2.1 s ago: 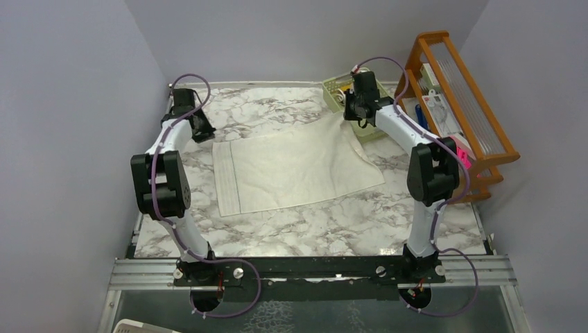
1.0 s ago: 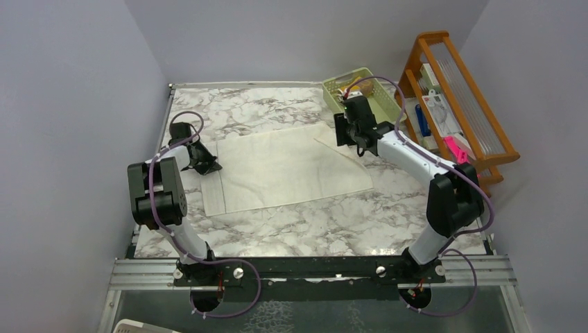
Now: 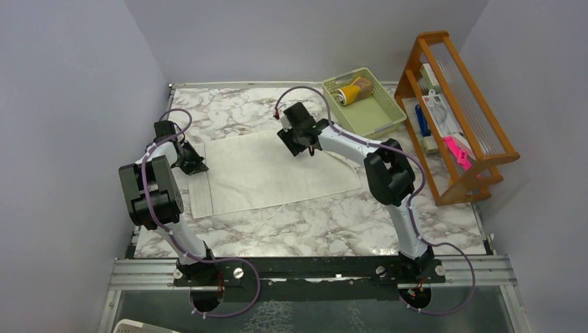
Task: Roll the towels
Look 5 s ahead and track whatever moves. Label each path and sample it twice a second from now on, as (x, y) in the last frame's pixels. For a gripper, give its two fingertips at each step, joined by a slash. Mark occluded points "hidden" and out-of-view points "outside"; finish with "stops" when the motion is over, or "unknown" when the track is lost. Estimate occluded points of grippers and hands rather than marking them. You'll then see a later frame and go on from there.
robot's left gripper: (207, 168)/(207, 168) (207, 169)/(207, 169) (207, 169)/(207, 169) (207, 169)/(207, 169) (220, 164)/(220, 164) (218, 167)/(218, 167) (216, 168)/(216, 168) (216, 168)/(216, 168) (210, 169)/(210, 168) (192, 150)/(200, 144) (184, 139)/(191, 135)
robot's right gripper: (293, 149)/(301, 142) (300, 138)/(306, 133) (306, 138)/(307, 137) (306, 136)/(318, 129) (308, 137)/(320, 131) (311, 135)/(321, 130) (311, 136)/(319, 132) (318, 132)/(320, 132) (333, 123)/(335, 122) (330, 123)/(332, 123) (330, 127)/(331, 127)

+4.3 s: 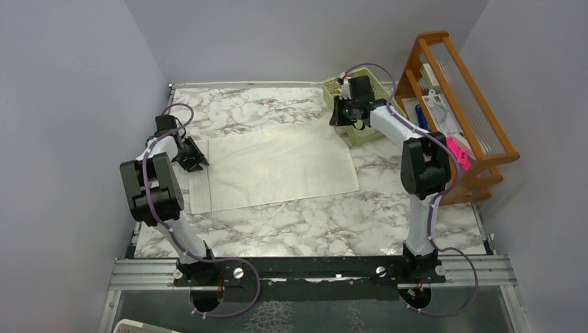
cream towel: (273, 167) (273, 167) (273, 167) (271, 164) (266, 157) (261, 149) (263, 153) (266, 161) (266, 164) stops
robot's left gripper: (203, 167)/(207, 163) (180, 130)/(188, 125) (185, 145)/(192, 141) (192, 144)/(192, 144) (179, 141)/(179, 141) (173, 116)/(173, 116) (183, 137)/(184, 137) (188, 152)/(188, 152) (184, 159)/(184, 158) (181, 168)/(183, 166) (176, 154)/(186, 144)
robot's right gripper: (331, 123)/(332, 123) (330, 124)/(331, 124) (329, 128)/(330, 128) (331, 130)/(332, 130) (331, 126)/(332, 126) (328, 105)/(329, 105) (341, 130)/(342, 130) (347, 136)/(348, 136) (349, 142)/(350, 142) (346, 161)/(355, 162) (335, 151)/(346, 149)

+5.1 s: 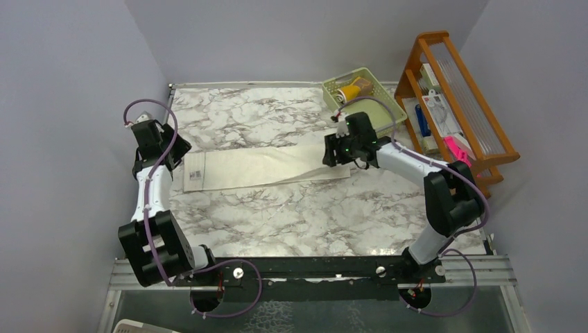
robot's left gripper: (178, 152)/(188, 143) (202, 157)/(207, 152) (212, 165)/(216, 161) (214, 166)/(218, 162) (214, 166)/(218, 162) (214, 167)/(218, 163) (213, 164)/(217, 160) (212, 160)/(213, 159) (213, 170)/(213, 170) (211, 174)/(212, 174) (189, 176)/(205, 165)
robot's right gripper: (325, 161)/(337, 157) (330, 166)/(342, 160) (337, 172)/(351, 166) (334, 179)/(347, 171) (334, 171)/(349, 162) (361, 157)/(380, 154) (327, 159)/(338, 154) (335, 144)/(336, 144) (346, 156)/(347, 156) (357, 164)/(358, 164) (358, 165)/(359, 165)

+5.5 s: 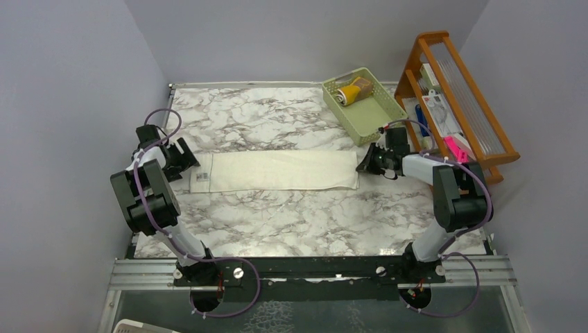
cream towel: (273, 171) (273, 171) (253, 171) (253, 171) (270, 171) (279, 170) (283, 171) (286, 172) stops
robot's left gripper: (182, 175)/(198, 164) (194, 171)/(194, 171) (162, 163)/(162, 163) (186, 152)/(187, 152) (255, 152)/(255, 151) (297, 146)/(297, 146) (310, 160)/(310, 160) (315, 159)/(315, 159) (316, 163)/(317, 162) (302, 136)/(312, 130) (269, 153)/(269, 153)
robot's right gripper: (357, 169)/(358, 169) (355, 171)/(356, 171) (349, 165)/(361, 170) (349, 166)/(362, 170) (349, 166)/(362, 170) (350, 165)/(363, 169) (350, 166)/(363, 170) (350, 168)/(363, 172) (350, 168)/(363, 172) (326, 157)/(336, 155) (303, 173)/(306, 172)

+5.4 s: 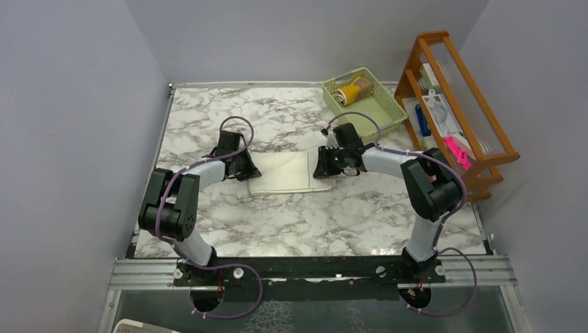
cream towel: (290, 173) (286, 166) (281, 159) (281, 157) (280, 155) (281, 155) stops
robot's left gripper: (259, 174)/(259, 174) (273, 190)/(273, 190) (288, 167)/(289, 167) (266, 154)/(266, 154) (269, 169)/(269, 169) (268, 178)/(268, 178) (262, 181)/(262, 181) (266, 182)/(266, 182) (272, 185)/(272, 185) (274, 187)/(274, 187) (272, 172)/(272, 172)
robot's right gripper: (315, 175)/(319, 175) (291, 139)/(295, 137) (286, 134)/(293, 130) (292, 146)/(293, 146) (279, 172)/(279, 172) (280, 189)/(281, 188) (290, 192)/(290, 192) (277, 175)/(277, 175) (282, 188)/(282, 188) (302, 183)/(302, 183) (285, 191)/(291, 172)

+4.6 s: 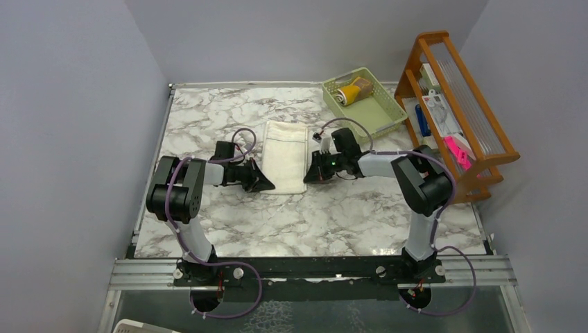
robot's left gripper: (274, 186)/(274, 186) (268, 167)/(268, 167) (251, 167)/(251, 167) (245, 170)/(245, 170) (241, 160)/(241, 160) (241, 153)/(241, 153) (274, 177)/(274, 177) stops
robot's right gripper: (304, 181)/(305, 180) (292, 200)/(294, 180) (286, 195)/(284, 182) (282, 188)/(282, 187) (275, 199)/(275, 198) (278, 188)/(279, 188) (286, 188)/(286, 188) (287, 188)/(288, 189) (294, 172)/(302, 162) (286, 199)/(284, 182) (290, 199)/(288, 186)

